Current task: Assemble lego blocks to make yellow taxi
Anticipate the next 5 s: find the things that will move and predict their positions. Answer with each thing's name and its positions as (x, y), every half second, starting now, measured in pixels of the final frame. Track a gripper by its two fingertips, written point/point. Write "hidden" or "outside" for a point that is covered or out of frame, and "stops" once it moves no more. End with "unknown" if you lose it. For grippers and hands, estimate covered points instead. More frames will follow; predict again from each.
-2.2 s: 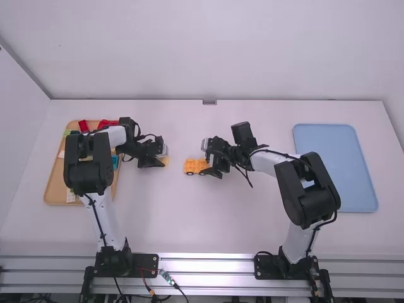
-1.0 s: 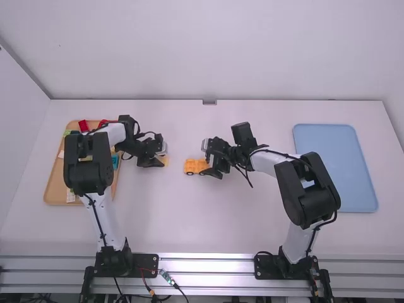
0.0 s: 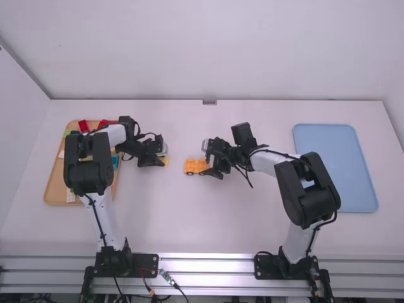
yellow curved lego brick: (163, 161) (166, 161) (166, 161) (166, 159) (170, 157) (172, 156) (178, 156) (180, 157) (183, 159) (187, 161) (191, 163)
robot's left gripper: (164, 158)/(164, 164) (167, 158)/(167, 164) (167, 158)/(167, 164) (167, 156)/(166, 161) (169, 154)/(169, 159) (174, 152)/(174, 158) (181, 152)/(180, 158) (182, 154)/(181, 160) (184, 154)/(183, 159) (190, 157)/(189, 163) (192, 158)/(192, 164)
robot's right gripper: (202, 172)/(206, 149) (209, 172)/(213, 149) (204, 176)/(208, 155) (202, 175)/(203, 153) (199, 177)/(200, 155) (200, 178)/(203, 156) (201, 179)/(204, 160) stops

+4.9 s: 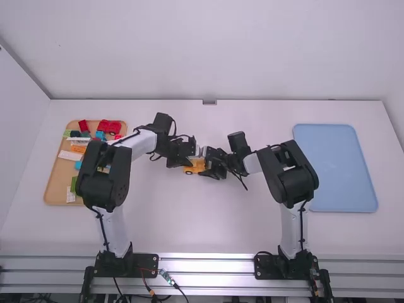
robot's left gripper: (192, 158)/(192, 164) (191, 160)/(191, 166) (190, 162)/(190, 168) (190, 161)/(190, 171) (190, 156)/(189, 177) (184, 152)/(184, 174) (173, 135)/(177, 158) (178, 136)/(181, 158) (186, 150)/(186, 150) (188, 152)/(188, 152) (188, 157)/(188, 157)

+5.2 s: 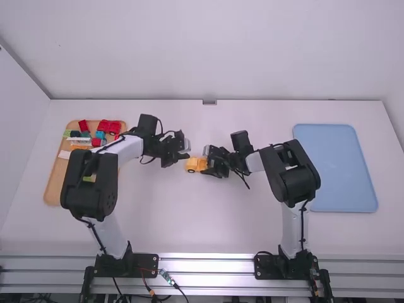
yellow lego car base with wheels: (198, 165) (198, 165) (198, 165) (198, 165) (198, 165) (199, 165) (199, 165) (199, 165) (199, 165) (198, 167) (199, 179)
yellow curved lego brick: (191, 162) (191, 162) (191, 163) (191, 163) (192, 163) (192, 163) (193, 164) (193, 164) (193, 162) (192, 165) (193, 177)
robot's left gripper: (189, 157)/(189, 157) (191, 157)/(191, 157) (191, 157)/(191, 157) (191, 158)/(191, 158) (192, 160)/(192, 160) (194, 160)/(194, 160) (193, 162)/(193, 162) (193, 161)/(193, 161) (186, 149)/(186, 151) (180, 159)/(183, 166) (164, 155)/(174, 167)
robot's right gripper: (203, 171)/(204, 158) (203, 171)/(204, 158) (203, 171)/(204, 158) (203, 171)/(204, 158) (203, 171)/(205, 158) (204, 170)/(205, 158) (203, 171)/(205, 158) (203, 171)/(205, 158) (204, 170)/(205, 157) (203, 173)/(205, 160) (205, 184)/(204, 171)

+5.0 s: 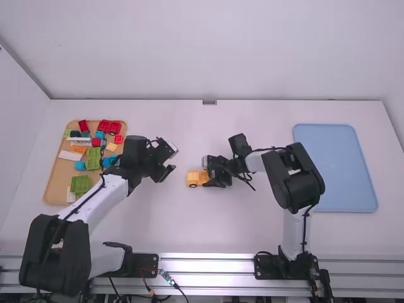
robot's left gripper: (164, 155)/(174, 167) (148, 144)/(169, 159) (95, 147)/(122, 144) (92, 140)/(112, 128) (99, 141)/(112, 124) (105, 147)/(115, 132) (105, 150)/(114, 137) (107, 151)/(115, 140) (107, 155)/(115, 145) stops
robot's right gripper: (205, 184)/(204, 171) (205, 189)/(208, 168) (211, 169)/(222, 147) (215, 167)/(228, 146) (221, 164)/(235, 144) stops

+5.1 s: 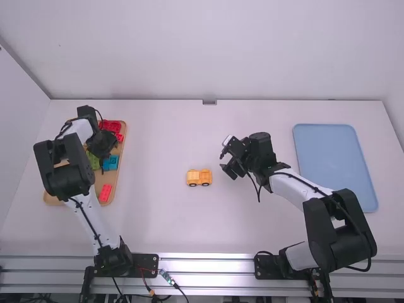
yellow curved lego brick: (112, 147) hidden hidden (108, 141) hidden (213, 144) (227, 167) (233, 180) hidden hidden (229, 176)
robot's left gripper: (109, 155)/(116, 147) (109, 154)/(113, 149) (109, 153)/(113, 149) (113, 135)/(119, 132) (169, 124)/(175, 127) (212, 141)/(214, 147) (225, 163)/(226, 170) (228, 175)/(228, 181) (226, 168)/(226, 184) (224, 153)/(226, 177) (200, 134)/(207, 159)
robot's right gripper: (221, 164)/(235, 144) (221, 164)/(235, 144) (221, 164)/(235, 144) (222, 163)/(238, 143) (242, 154)/(264, 143) (265, 152)/(291, 149) (270, 166)/(298, 161) (267, 165)/(295, 159) (264, 165)/(291, 158) (268, 168)/(297, 159) (244, 177)/(261, 160)

